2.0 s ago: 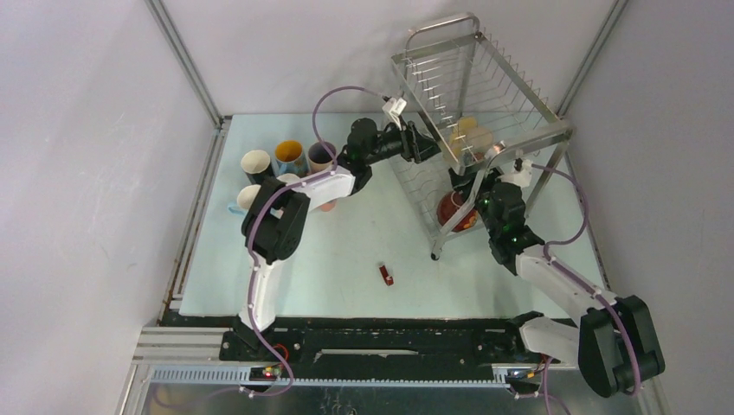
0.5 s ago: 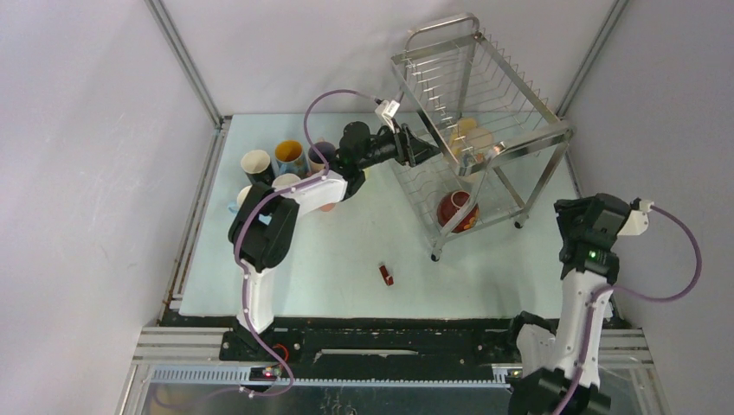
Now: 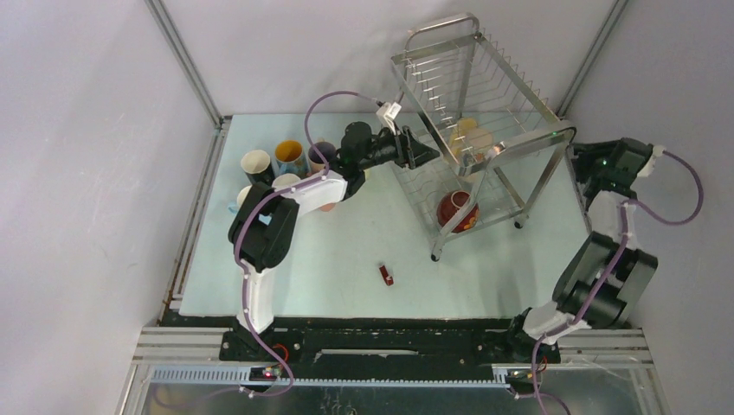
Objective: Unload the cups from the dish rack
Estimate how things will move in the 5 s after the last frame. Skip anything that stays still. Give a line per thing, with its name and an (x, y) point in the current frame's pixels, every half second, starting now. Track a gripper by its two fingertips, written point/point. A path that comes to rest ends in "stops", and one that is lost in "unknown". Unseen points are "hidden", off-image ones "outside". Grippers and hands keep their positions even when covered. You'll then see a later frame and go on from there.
tall cream patterned mug: (477, 150) (477, 150) (474, 151) (474, 151) (473, 151) (469, 153) (464, 157) (459, 162) stops
robot's right gripper: (573, 145)/(574, 159) (526, 118)/(528, 128) (500, 130)/(503, 139) (488, 130)/(489, 137) (483, 145)/(484, 151) (481, 148)/(482, 154) (468, 147)/(469, 152) (460, 151)/(461, 156) stops

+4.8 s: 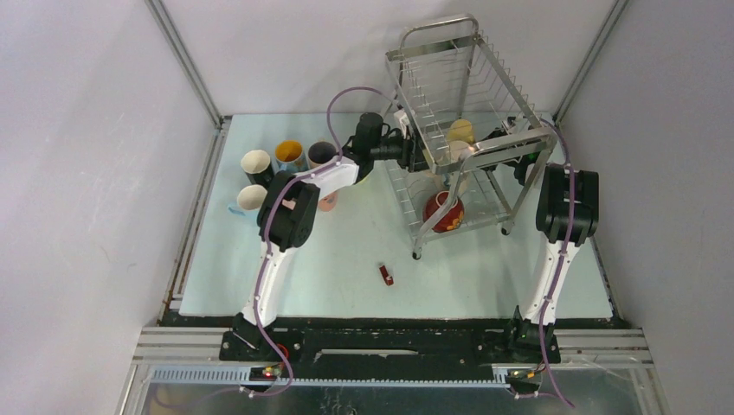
tall cream patterned mug: (458, 163) (456, 165) (456, 166) (455, 166) (456, 166) (450, 165) (438, 164) (427, 163) (416, 161) (410, 162) (407, 161)
robot's left gripper: (432, 159)/(438, 165) (436, 161)/(441, 167) (431, 174)/(437, 178) (437, 174)/(442, 178) (440, 176)/(444, 180) (436, 180)/(439, 183) (428, 172)/(430, 174) (422, 169)/(425, 170) (415, 158)/(417, 159) (414, 157)/(417, 158) (412, 154)/(414, 154)
robot's right gripper: (458, 150)/(459, 155) (455, 150)/(456, 155) (453, 153)/(454, 158) (453, 153)/(454, 158) (454, 152)/(455, 157) (452, 154)/(453, 158) (454, 148)/(455, 154) (461, 143)/(463, 152) (471, 137)/(473, 148) (489, 136)/(492, 149) (508, 135)/(511, 151)

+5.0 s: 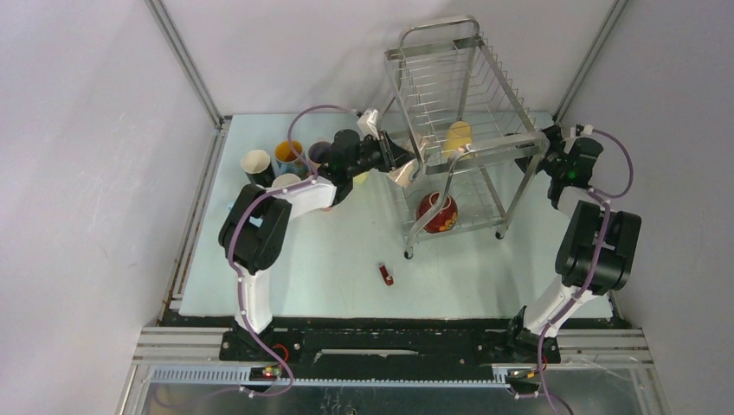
tall cream patterned mug: (407, 162) (403, 156) (400, 148) (396, 135) (389, 150) (385, 150) (383, 154) (378, 162) (372, 172) (363, 179) (355, 176)
robot's left gripper: (412, 154)/(414, 154) (408, 140)/(410, 139) (404, 136)/(405, 135) (397, 123)/(397, 121) (390, 138)/(391, 137) (387, 139)/(387, 138) (383, 143)/(384, 141) (378, 151)/(378, 149) (372, 162)/(372, 161) (360, 167)/(360, 166) (352, 167)/(351, 165)
robot's right gripper: (508, 135)/(510, 150) (515, 137)/(518, 154) (533, 147)/(536, 165) (531, 160)/(536, 178) (527, 180)/(535, 199) (522, 198)/(532, 218) (486, 215)/(501, 229) (446, 240)/(466, 244) (397, 250)/(424, 241) (355, 239)/(384, 223) (344, 224)/(370, 207)

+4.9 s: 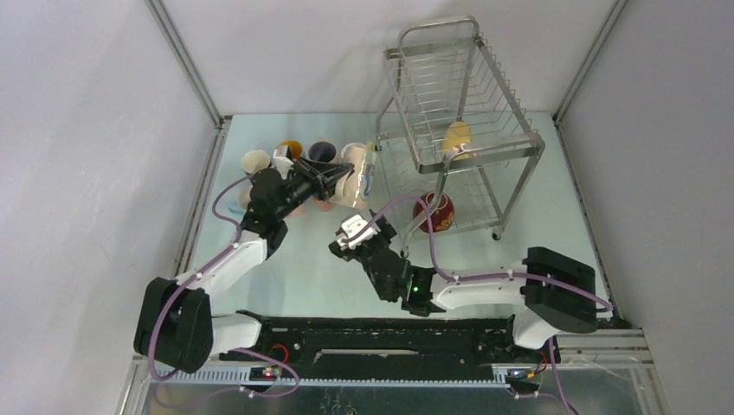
tall cream patterned mug: (356, 175) (352, 179) (348, 179) (344, 179) (345, 183) (348, 184) (348, 194) (345, 218) (343, 215) (348, 210) (353, 205)
robot's left gripper: (352, 166)/(352, 164) (349, 171)/(348, 169) (346, 171)/(345, 170) (339, 169)/(339, 167) (339, 170)/(338, 168) (341, 178)/(339, 164) (330, 170)/(331, 152) (293, 161)/(299, 140) (280, 157)/(288, 137) stops
robot's right gripper: (344, 226)/(371, 209) (346, 208)/(372, 193) (347, 198)/(369, 187) (358, 188)/(361, 186) (359, 190)/(362, 188) (361, 190)/(364, 188) (364, 195)/(368, 193) (362, 204)/(365, 202) (360, 204)/(363, 202) (366, 201)/(369, 200) (369, 199)/(372, 198)

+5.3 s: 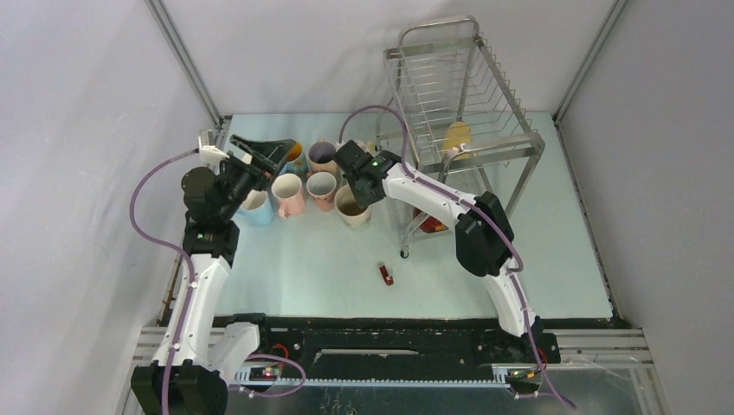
robot's left gripper: (284, 158)/(292, 141) (288, 161)/(294, 143) (288, 161)/(294, 143) (290, 161)/(297, 143) (295, 165)/(301, 148) (308, 175)/(317, 160) (324, 185)/(339, 177) (329, 192)/(346, 187) (334, 192)/(350, 187) (337, 192)/(352, 188) (344, 196)/(359, 193)
robot's right gripper: (369, 200)/(372, 199) (360, 190)/(374, 185) (359, 187)/(376, 181) (353, 181)/(374, 172) (340, 166)/(364, 154) (410, 106)/(442, 102) (541, 71)/(562, 89) (546, 101)/(550, 118) (503, 121)/(506, 131) (475, 119)/(480, 129) (468, 130)/(475, 140)

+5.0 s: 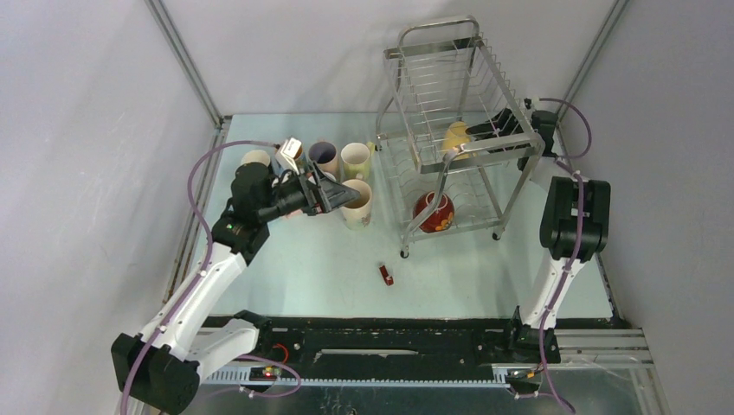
yellow cup: (456, 140) (454, 141) (450, 141) (453, 142) (457, 142) (459, 143) (461, 143) (463, 143) (466, 144) (471, 144) (486, 142)
robot's left gripper: (344, 196)/(359, 193) (346, 198)/(362, 195) (348, 200)/(364, 197) (349, 203)/(365, 200) (351, 207)/(367, 203) (351, 208)/(367, 205) stops
robot's right gripper: (467, 130)/(475, 139) (461, 142)/(471, 149) (452, 150)/(461, 153) (450, 152)/(454, 153) (447, 157)/(449, 158) (444, 164)/(449, 166) (442, 158)/(447, 161) (444, 154)/(444, 154) (449, 152)/(449, 152) (456, 146)/(456, 146) (471, 140)/(471, 140)

